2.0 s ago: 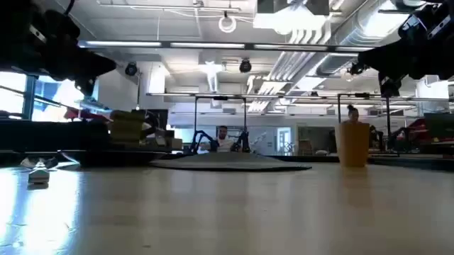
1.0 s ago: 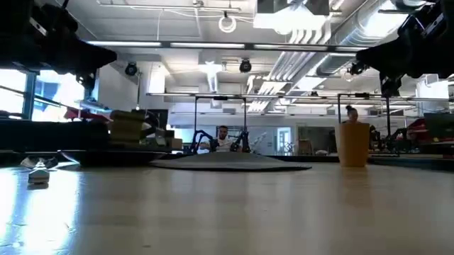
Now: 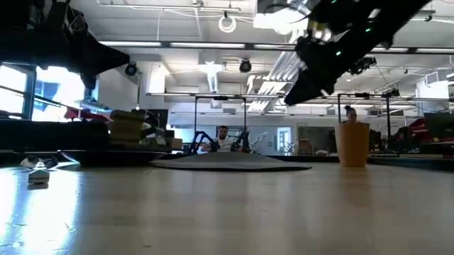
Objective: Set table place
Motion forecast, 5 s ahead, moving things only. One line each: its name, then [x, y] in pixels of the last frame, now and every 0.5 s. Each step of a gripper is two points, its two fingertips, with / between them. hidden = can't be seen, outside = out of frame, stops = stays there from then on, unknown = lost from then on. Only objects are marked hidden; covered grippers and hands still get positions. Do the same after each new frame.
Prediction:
round gray placemat: [229, 162] [229, 162] [233, 167] [244, 173] [262, 174] stops
left gripper: [130, 57]/[128, 59] [130, 58]/[128, 61] [132, 68]/[131, 71] [135, 62]/[134, 65] [150, 56]/[148, 59] [159, 69]/[156, 73] [166, 87]/[162, 91] [171, 103]/[168, 107] [172, 110]/[168, 114] [174, 112]/[170, 115] [176, 111]/[173, 114]
right gripper: [284, 101]/[288, 105] [250, 154]/[255, 155] [253, 166]/[260, 167] [270, 170]/[277, 170] [280, 139]/[284, 140] outside outside outside [417, 147]/[427, 147] [423, 152]/[433, 152] [434, 160]/[444, 161]

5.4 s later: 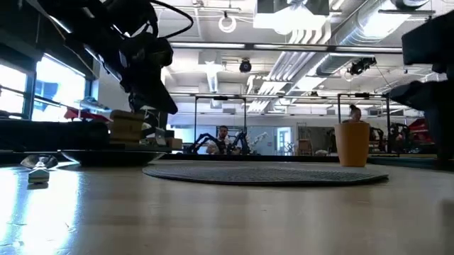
tan cloth napkin: hidden hidden [435, 143] [395, 114] [380, 108] [372, 104] [367, 103] [361, 103] [343, 100] [266, 79] [235, 82]
left gripper: [177, 110]/[175, 113] [183, 94]/[179, 98] [198, 61]/[195, 66] [211, 37]/[208, 43] [247, 68]/[241, 82] [292, 110]/[284, 125] [299, 116]/[292, 127] [296, 114]/[291, 121] [276, 80]/[273, 84] [209, 0]/[204, 3] outside
right gripper: [442, 166]/[453, 167] outside outside [312, 8]/[316, 12] [305, 14]/[308, 17] [299, 11]/[302, 14] outside outside outside outside outside

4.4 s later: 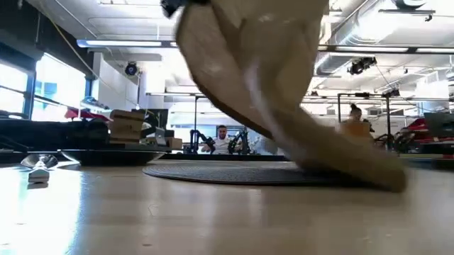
tan cloth napkin: [273, 79] [238, 79] [222, 91] [207, 103] [192, 115] [193, 115] [201, 111] [233, 98] [250, 114] [267, 131] [267, 132]
left gripper: [209, 0]/[204, 3] outside outside outside outside outside outside outside outside [182, 59]/[176, 71] [184, 97]/[172, 109]
right gripper: outside outside outside outside [227, 128]/[232, 140] [223, 125]/[227, 133] [232, 106]/[235, 110] [290, 20]/[294, 23] [321, 48]/[325, 51] [352, 76]/[356, 79] [349, 74]/[353, 77]

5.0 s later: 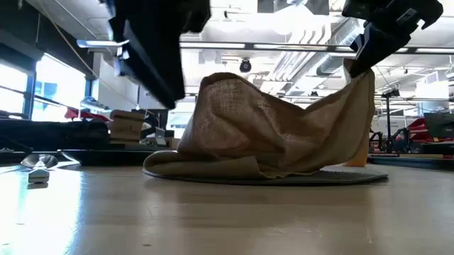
tan cloth napkin: [267, 132] [270, 137] [271, 139] [273, 142] [275, 143] [280, 141] [280, 141] [280, 143] [282, 145] [284, 145] [286, 144]
left gripper: [184, 97]/[172, 109] [199, 132]/[182, 140] [205, 118]/[193, 128] [215, 113]/[207, 124] [237, 139]/[226, 146] [247, 116]/[236, 122] [231, 95]/[225, 104] [262, 143]/[250, 149] [291, 127]/[279, 140] [301, 133]/[292, 145] [288, 111]/[278, 117]

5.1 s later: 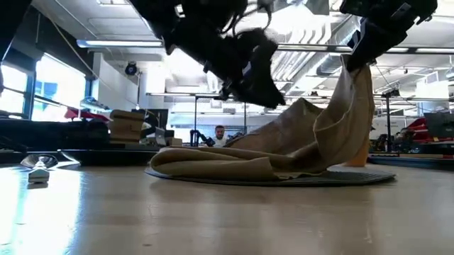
tan cloth napkin: [286, 143] [286, 143] [286, 143] [284, 144] [284, 143] [285, 142] [284, 145] [284, 145] [284, 145] [270, 121] [255, 80]
left gripper: [285, 103]/[275, 108] [282, 79]/[275, 93] [289, 131]/[280, 140] [278, 112]/[270, 118] [276, 120]/[270, 126] [275, 127]/[269, 134] [259, 112]/[251, 116] [284, 118]/[273, 120] [282, 120]/[275, 123] [254, 62]/[249, 65] outside
right gripper: [345, 68]/[350, 72] [347, 69]/[351, 73] [346, 69]/[350, 72] [345, 69]/[349, 73] [345, 69]/[349, 73] [345, 69]/[349, 73] [345, 70]/[349, 74] [344, 71]/[348, 74] [344, 70]/[348, 74] [337, 42]/[342, 46] outside

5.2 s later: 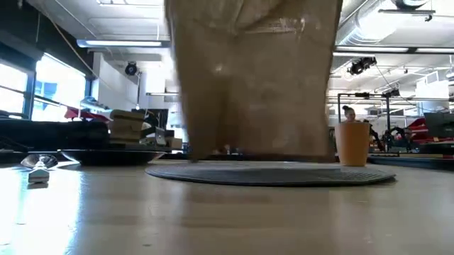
tan cloth napkin: [254, 69] [237, 74] [245, 76] [254, 79] [257, 89] [242, 125] [226, 162] [220, 178] [220, 181] [231, 186] [234, 187]
spoon with teal and white handle: [39, 169] [39, 169] [39, 169] [39, 169] [39, 169] hidden hidden hidden hidden [18, 203] [22, 205]

